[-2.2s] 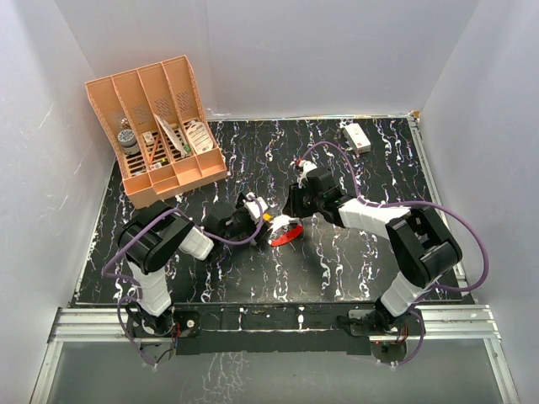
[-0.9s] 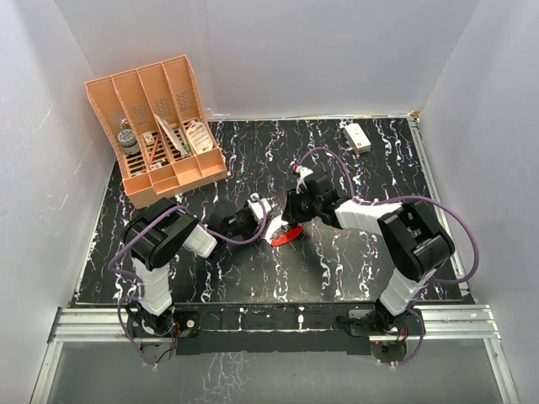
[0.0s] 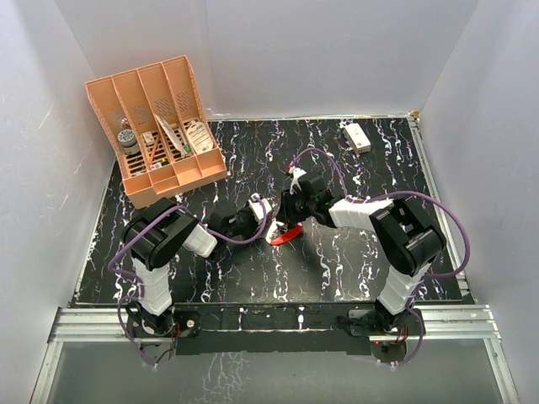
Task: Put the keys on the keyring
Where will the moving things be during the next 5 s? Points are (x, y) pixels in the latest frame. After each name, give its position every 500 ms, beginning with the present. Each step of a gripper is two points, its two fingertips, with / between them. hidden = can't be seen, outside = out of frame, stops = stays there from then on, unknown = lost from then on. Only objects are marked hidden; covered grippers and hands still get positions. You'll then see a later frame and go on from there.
red-handled metal keyring holder: (284, 231) (283, 230) (282, 228) (283, 228) (283, 228) (284, 226) (281, 223) (280, 221) stops
robot's left gripper: (272, 214)/(273, 215) (273, 215)/(273, 216) (273, 215)/(273, 216) (272, 215)/(273, 216) (273, 216)/(273, 217) (273, 216)/(274, 217) (265, 207)/(273, 220) (245, 169)/(269, 189) (236, 166)/(264, 181) (238, 173)/(264, 187) (237, 173)/(264, 187)
robot's right gripper: (276, 219)/(280, 218) (274, 218)/(278, 217) (275, 216)/(280, 215) (279, 214)/(284, 213) (277, 215)/(282, 214) (273, 211)/(278, 209) (273, 205)/(279, 203) (278, 193)/(287, 191) (285, 207)/(296, 205) (288, 209)/(299, 207) (294, 201)/(304, 199)

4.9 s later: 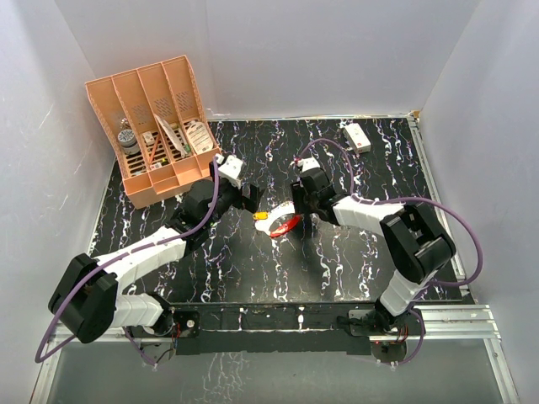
red-handled metal keyring holder: (279, 219) (279, 219) (277, 215) (276, 211) (286, 196) (296, 182) (295, 178) (289, 178) (285, 179) (283, 177) (282, 167)
key with yellow tag: (261, 215) (261, 215) (262, 209) (262, 203) hidden hidden hidden hidden (292, 182) (291, 183) hidden
robot's left gripper: (237, 173)/(264, 188) (237, 173)/(264, 188) (237, 174)/(264, 189) (236, 174)/(263, 188) (234, 173)/(262, 187) (230, 169)/(258, 183) (233, 171)/(261, 186) (252, 186)/(273, 208) (266, 184)/(285, 208) (278, 178)/(289, 191) (282, 182)/(283, 183)
robot's right gripper: (295, 206)/(305, 204) (293, 202)/(302, 199) (293, 203)/(300, 201) (295, 201)/(295, 201) (298, 167)/(298, 167) (301, 161)/(302, 161) (308, 159)/(309, 159) (296, 156)/(296, 156) stops

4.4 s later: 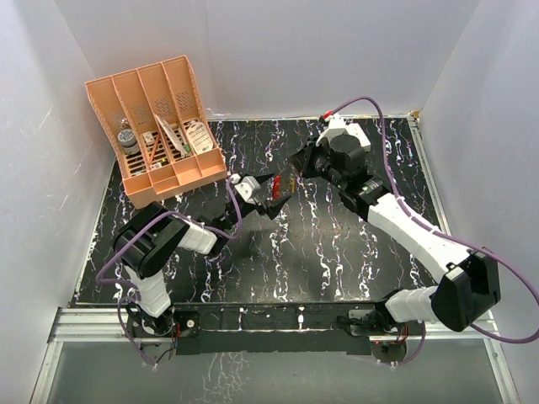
red-handled metal keyring holder: (284, 180) (282, 170) (280, 160) (279, 149) (273, 155) (268, 161) (263, 165) (262, 168) (263, 170) (267, 173) (269, 169)
key with yellow tag: (291, 183) hidden hidden hidden hidden (271, 183) (269, 186) (267, 190) (264, 194) hidden hidden
robot's left gripper: (275, 174)/(291, 194) (283, 183)/(284, 185) (280, 156)/(281, 158) (269, 152)/(271, 153) (263, 173)/(265, 174) (262, 168)/(263, 169) (257, 169)/(258, 171) (255, 174)/(257, 175) (257, 177)/(258, 179) (262, 183)/(263, 185) (267, 176)/(268, 177)
robot's right gripper: (289, 157)/(290, 157) (291, 157)/(291, 157) (293, 158)/(313, 157) (328, 160)/(352, 165) (316, 191)/(337, 190) (289, 203)/(305, 196) (283, 203)/(299, 195) (273, 211)/(293, 196) (265, 211)/(284, 191) (267, 209)/(288, 189) (275, 207)/(298, 189)

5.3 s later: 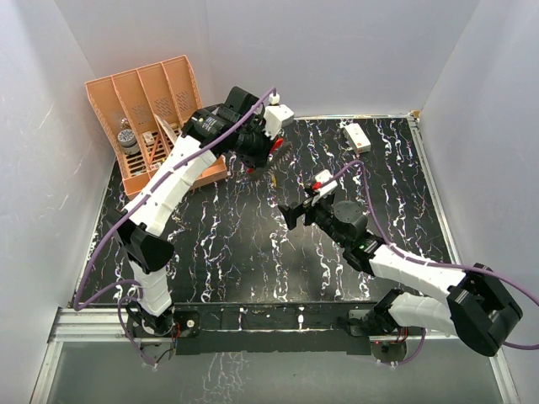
red-handled metal keyring holder: (269, 159) (270, 158) (270, 159) (269, 164) (277, 161) (296, 171) (306, 188) (292, 182) (277, 178) (269, 186) (269, 187)
key with yellow tag: (274, 179) (286, 183) (291, 180) (282, 195) (285, 192) (299, 200) (304, 214) (304, 203) (294, 191) stops
robot's left gripper: (264, 165)/(265, 166) (264, 164)/(266, 165) (266, 166)/(267, 167) (265, 172)/(266, 173) (273, 168)/(275, 169) (294, 178)/(296, 179) (303, 195)/(304, 195) (289, 186)/(290, 187) (275, 182)/(276, 183) (253, 184)/(273, 186) (225, 135)/(252, 137)
robot's right gripper: (279, 204)/(303, 189) (283, 202)/(309, 188) (284, 201)/(311, 187) (289, 200)/(317, 187) (315, 193)/(345, 194) (332, 184)/(362, 191) (333, 185)/(363, 191) (329, 187)/(360, 192) (328, 188)/(358, 193) stops

